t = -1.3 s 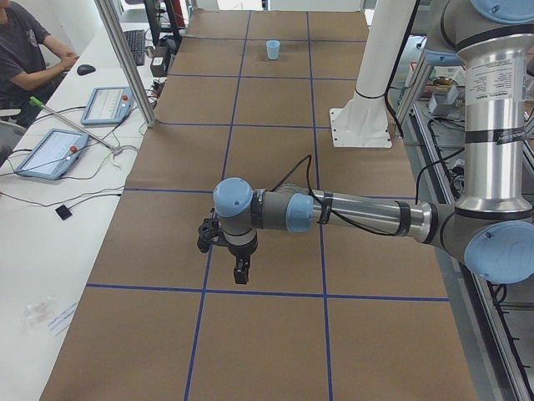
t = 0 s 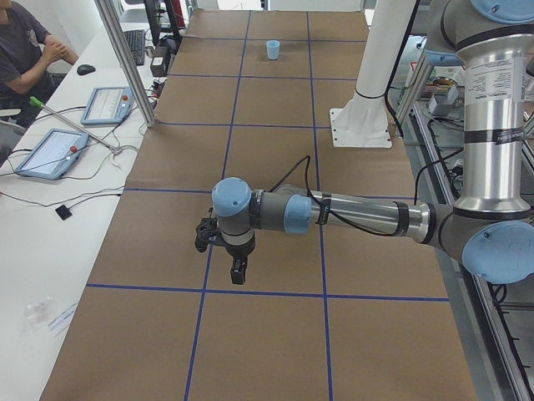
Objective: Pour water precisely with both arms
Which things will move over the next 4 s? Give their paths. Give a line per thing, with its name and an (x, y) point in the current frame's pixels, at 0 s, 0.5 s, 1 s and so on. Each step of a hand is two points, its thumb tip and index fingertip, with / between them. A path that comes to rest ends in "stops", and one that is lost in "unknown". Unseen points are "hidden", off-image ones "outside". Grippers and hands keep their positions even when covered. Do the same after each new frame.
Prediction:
hand on the left: (60, 45)/(67, 49) (54, 66)/(61, 70) (48, 86)/(55, 90) (45, 97)/(52, 101) stops

